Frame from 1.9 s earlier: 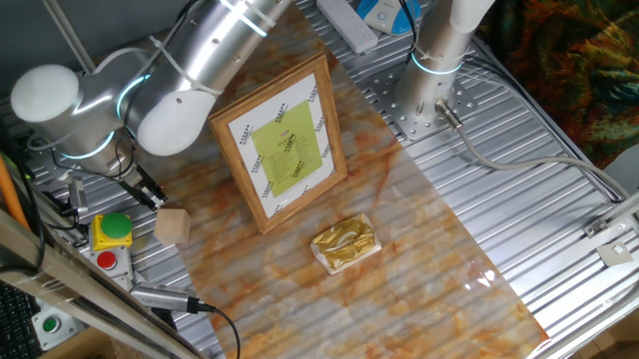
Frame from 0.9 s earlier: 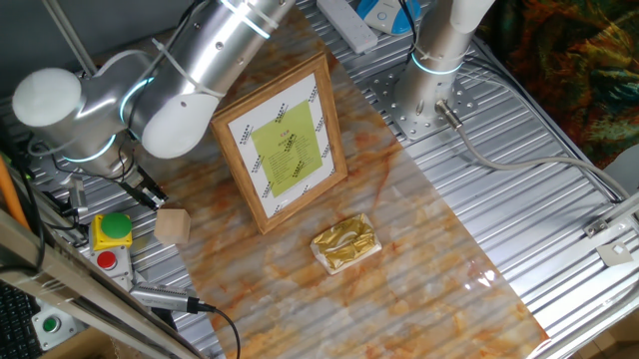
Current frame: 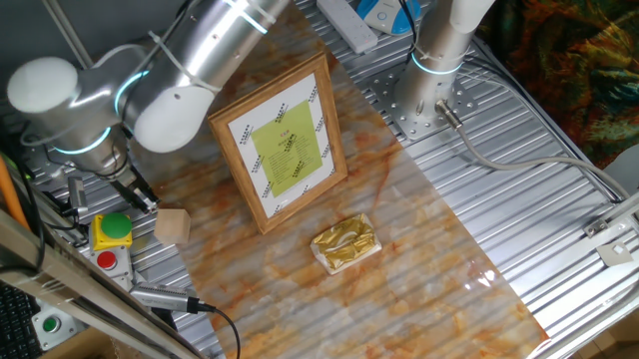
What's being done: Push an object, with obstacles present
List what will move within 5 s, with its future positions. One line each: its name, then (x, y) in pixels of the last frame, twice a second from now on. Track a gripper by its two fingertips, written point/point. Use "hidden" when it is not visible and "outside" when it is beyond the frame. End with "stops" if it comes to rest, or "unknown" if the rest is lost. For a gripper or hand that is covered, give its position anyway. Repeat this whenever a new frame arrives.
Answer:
wooden cube: (172, 226) (172, 226) (172, 226) (173, 226) (177, 225) (181, 225) (188, 230) (193, 232) stops
gripper: (152, 210)/(152, 210) (144, 213)/(144, 213) (152, 207)/(152, 207) (152, 213)/(152, 213) (160, 214)/(160, 214) (165, 222)/(165, 222) (172, 230)/(172, 230) (177, 245)/(177, 245) (170, 235)/(170, 235) (167, 224)/(167, 224) (167, 217)/(167, 217)

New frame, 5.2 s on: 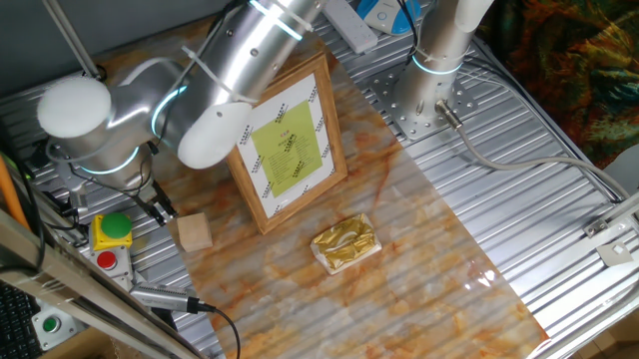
wooden cube: (195, 232) (195, 232) (194, 234) (194, 237) (195, 241) (201, 248) (206, 253) (211, 258) (217, 263) (226, 266) (234, 267)
gripper: (166, 216)/(166, 216) (169, 209)/(169, 209) (176, 206)/(176, 206) (176, 217)/(176, 217) (179, 229)/(179, 229) (183, 239)/(183, 239) (189, 245)/(189, 245) (192, 250)/(192, 250) (197, 258)/(197, 258) (205, 262)/(205, 262) (213, 265)/(213, 265)

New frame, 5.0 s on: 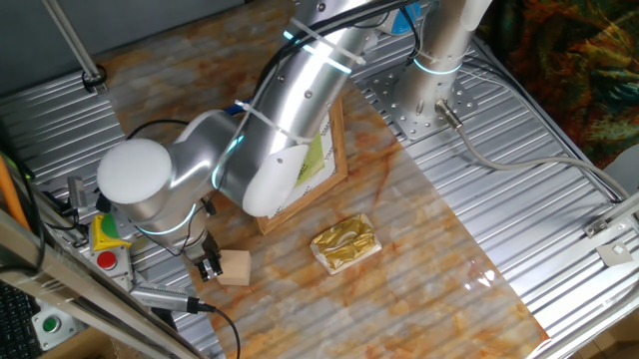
gripper: (213, 265)/(213, 265) (216, 264)/(216, 264) (209, 256)/(209, 256) (201, 256)/(201, 256) (198, 250)/(198, 250) (197, 250)/(197, 250) (200, 254)/(200, 254) (204, 260)/(204, 260) (210, 257)/(210, 257) (215, 259)/(215, 259) (219, 259)/(219, 259)

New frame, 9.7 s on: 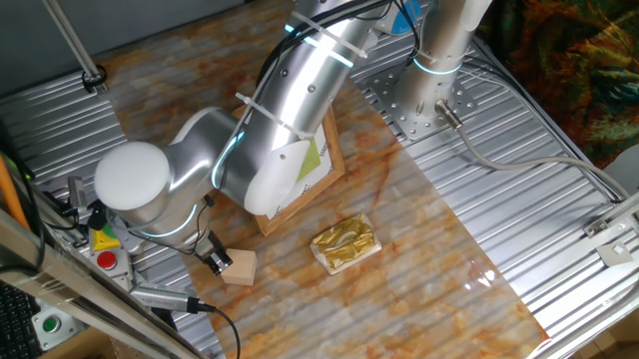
wooden cube: (239, 267) (240, 268) (244, 268) (250, 268) (259, 270) (269, 272) (278, 275) (285, 279) (293, 287) (298, 293) (302, 299)
gripper: (219, 259)/(219, 259) (219, 260)/(219, 260) (222, 263)/(222, 263) (230, 260)/(230, 260) (239, 262)/(239, 262) (250, 262)/(250, 262) (262, 262)/(262, 262) (271, 266)/(271, 266) (280, 272)/(280, 272) (285, 275)/(285, 275) (291, 283)/(291, 283)

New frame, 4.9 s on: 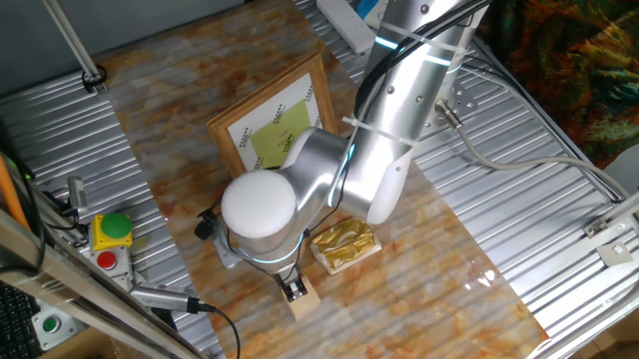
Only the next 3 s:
wooden cube: (302, 298) (305, 303) (308, 308) stops
gripper: (289, 282)/(289, 282) (295, 288)/(295, 288) (299, 292)/(299, 292) (301, 293)/(301, 293) (301, 292)/(301, 292) (301, 292)/(301, 292) (295, 285)/(295, 285)

